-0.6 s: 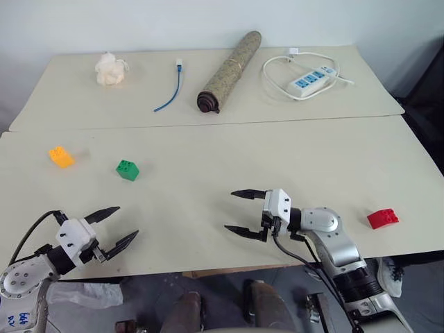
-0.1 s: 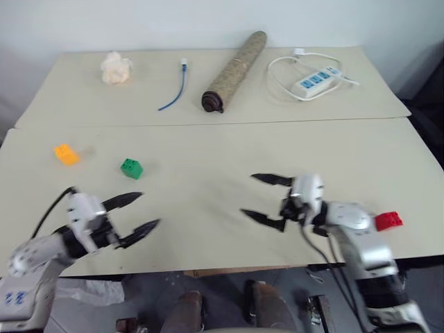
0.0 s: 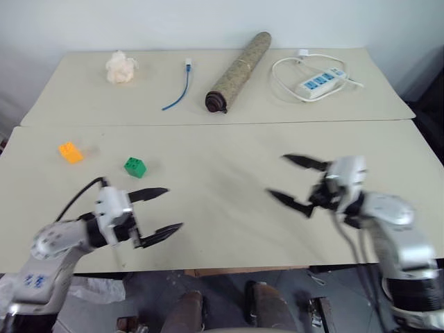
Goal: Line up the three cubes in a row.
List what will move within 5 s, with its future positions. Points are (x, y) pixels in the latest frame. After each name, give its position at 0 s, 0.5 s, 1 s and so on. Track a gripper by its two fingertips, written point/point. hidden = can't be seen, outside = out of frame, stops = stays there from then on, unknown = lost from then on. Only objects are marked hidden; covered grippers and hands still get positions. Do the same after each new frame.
red toy cube: hidden hidden (388, 221) (392, 222) (366, 208) (265, 189) (249, 195) stops
left gripper: (169, 190)/(184, 223) (190, 196)/(199, 230) (206, 200)/(211, 234) (200, 197)/(206, 230) (186, 198)/(195, 229) (158, 210)/(172, 237) (137, 207)/(156, 232) (98, 206)/(124, 225) (49, 220)/(82, 224) (102, 168)/(129, 174) (131, 164)/(152, 171)
right gripper: (282, 155)/(266, 189) (370, 180)/(347, 206) (434, 203)/(405, 221) (405, 216)/(378, 224) (372, 202)/(352, 212) (266, 178)/(259, 200) (248, 182)/(245, 205) (246, 175)/(249, 207) (269, 185)/(268, 223) (279, 180)/(275, 216) (280, 185)/(276, 221)

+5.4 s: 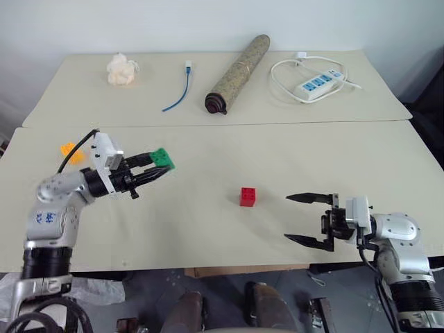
green toy cube: (162, 160) (186, 182) (200, 200) stops
yellow toy cube: (73, 153) (74, 152) (75, 151) (74, 152) (75, 151) (73, 153) (73, 153) (83, 146) (148, 192) (166, 200) (162, 194)
left gripper: (157, 154)/(171, 167) (184, 170)/(191, 190) (204, 183)/(203, 208) (131, 196)/(146, 209) (44, 215)/(78, 206) (28, 144)/(67, 137) (57, 144)/(83, 139) (72, 142)/(91, 139) (148, 182)/(157, 197) (171, 191)/(173, 207) (169, 185)/(170, 203)
right gripper: (285, 198)/(284, 234) (292, 198)/(289, 235) (296, 198)/(291, 236) (275, 183)/(271, 221) (253, 167)/(248, 205) (247, 167)/(243, 205) (248, 166)/(241, 205) (248, 166)/(242, 204) (265, 173)/(257, 210) (269, 184)/(263, 223) (280, 187)/(273, 223)

